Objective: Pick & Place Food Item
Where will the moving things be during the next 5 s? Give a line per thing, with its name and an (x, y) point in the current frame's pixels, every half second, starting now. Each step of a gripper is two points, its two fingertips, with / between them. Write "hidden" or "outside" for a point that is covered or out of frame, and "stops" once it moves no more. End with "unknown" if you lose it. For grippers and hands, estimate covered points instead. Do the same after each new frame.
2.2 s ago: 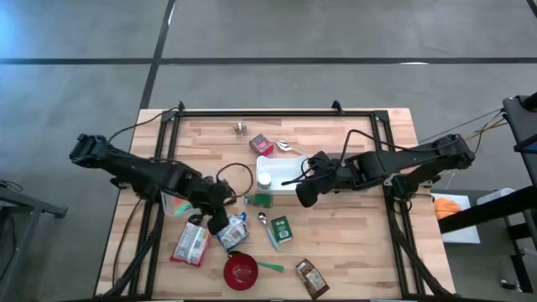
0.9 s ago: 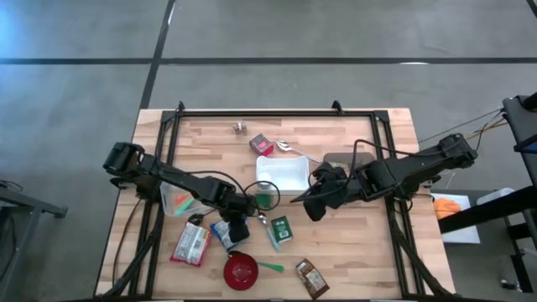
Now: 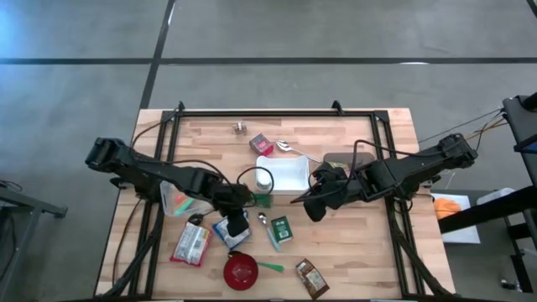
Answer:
blue and white snack bag: (232, 231) (232, 231) (231, 231) (229, 230) (231, 228) (239, 221) (250, 213) (257, 208) (261, 205) (264, 205) (266, 207)
robot's left gripper: (245, 220)/(245, 220) (246, 212)/(250, 225) (245, 211)/(249, 226) (243, 215)/(244, 222) (242, 222)/(242, 222) (244, 216)/(244, 216) (253, 205)/(253, 205) (259, 199)/(259, 199) (265, 195)/(265, 195) (268, 196)/(268, 196) (270, 194)/(270, 194)
robot's right gripper: (302, 198)/(309, 191) (302, 200)/(309, 193) (303, 200)/(309, 193) (303, 201)/(309, 193) (303, 201)/(309, 194) (303, 201)/(309, 194) (287, 197)/(292, 190) (276, 200)/(281, 193) (267, 195)/(272, 189) (266, 188)/(271, 183) (263, 189)/(268, 184)

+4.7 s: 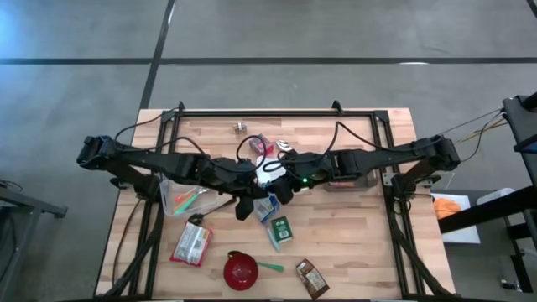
blue and white snack bag: (266, 206) (266, 208) (268, 204) (269, 199) (287, 186) (318, 172) (334, 173) (350, 174) stops
robot's left gripper: (268, 195)/(268, 195) (270, 194)/(270, 194) (270, 193)/(270, 193) (269, 188)/(271, 197) (261, 181)/(264, 194) (255, 173)/(258, 185) stops
robot's right gripper: (265, 188)/(271, 183) (265, 188)/(267, 186) (266, 187)/(266, 186) (266, 187)/(266, 187) (279, 177)/(279, 177) (329, 157)/(329, 157) (349, 159)/(349, 159) (356, 160)/(356, 160) (349, 156)/(349, 156) stops

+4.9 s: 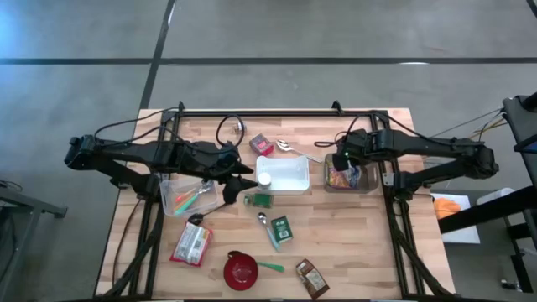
robot's left gripper: (254, 172)/(258, 184) (254, 172)/(258, 184) (254, 172)/(258, 184) (253, 172)/(257, 184) (253, 172)/(257, 184) (249, 176)/(254, 187) (244, 177)/(249, 190) (244, 179)/(247, 192) (244, 183)/(246, 197) stops
robot's right gripper: (352, 157)/(352, 157) (348, 160)/(348, 160) (342, 163)/(344, 162) (339, 165)/(348, 162) (337, 164)/(347, 161) (326, 167)/(334, 162) (329, 223)/(337, 215) (330, 269)/(339, 263) (322, 289)/(331, 283) (321, 290)/(330, 283) (317, 289)/(326, 286)

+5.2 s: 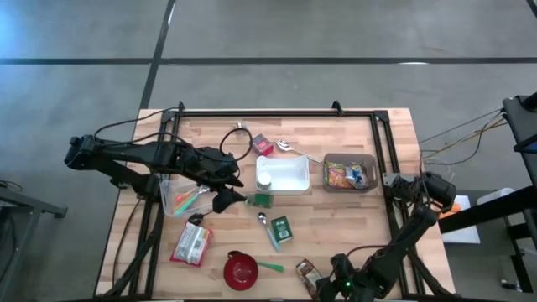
brown carton: (312, 279) (312, 279) (312, 278) (311, 275) (306, 255) (303, 235) (294, 234) (288, 230) (284, 230) (280, 229) (277, 221)
robot's left gripper: (243, 186)/(245, 200) (243, 187)/(246, 200) (243, 187)/(246, 200) (243, 189)/(245, 201) (254, 195)/(249, 210) (267, 203)/(261, 218) (279, 218)/(270, 235) (286, 223)/(275, 242) (286, 226)/(280, 235) (279, 229)/(279, 229) (274, 224)/(274, 224)
robot's right gripper: (318, 289)/(327, 287) (316, 295)/(325, 292) (314, 289)/(319, 287) (315, 284)/(315, 284) (313, 261)/(313, 261) (305, 237)/(305, 237) (296, 234)/(296, 233) (290, 228)/(290, 228) (285, 226)/(285, 226) (284, 226)/(284, 225) (284, 231)/(285, 222)

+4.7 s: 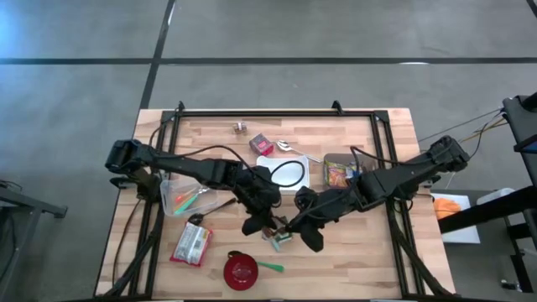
brown carton: (278, 229) (277, 216) (279, 207) (282, 199) (285, 195) (285, 193) (285, 191) (287, 179) (290, 169) (296, 164) (297, 166)
robot's left gripper: (276, 228)/(276, 228) (275, 219)/(275, 219) (278, 209)/(277, 210) (283, 204)/(283, 204) (286, 199)/(286, 199) (286, 198)/(286, 199) (285, 195)/(284, 200) (264, 175)/(267, 182) (252, 168)/(255, 175) stops
robot's right gripper: (286, 229)/(286, 228) (283, 226)/(285, 215) (291, 201)/(296, 190) (293, 201)/(297, 191) (292, 202)/(294, 195) (292, 196)/(292, 196) (292, 191)/(292, 191) (296, 177)/(296, 176) (296, 166)/(296, 166) (300, 160)/(300, 160) (300, 162)/(300, 162)

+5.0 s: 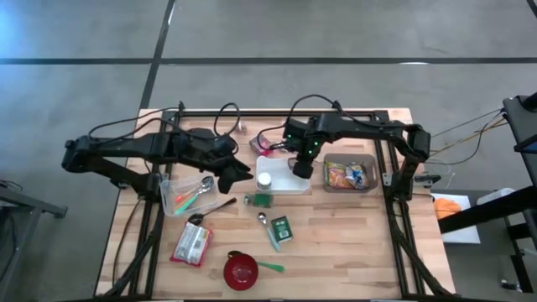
robot's left gripper: (251, 171)/(253, 177) (250, 170)/(252, 177) (250, 171)/(252, 178) (249, 171)/(251, 178) (247, 173)/(249, 180) (236, 177)/(238, 186) (242, 187)/(242, 196) (244, 189)/(244, 203) (248, 191)/(246, 209) (250, 194)/(248, 212) (251, 194)/(248, 211)
robot's right gripper: (300, 162)/(300, 162) (301, 163)/(301, 163) (302, 167)/(303, 164) (302, 168)/(305, 161) (307, 165)/(311, 157) (311, 179)/(317, 172) (312, 186)/(318, 179) stops

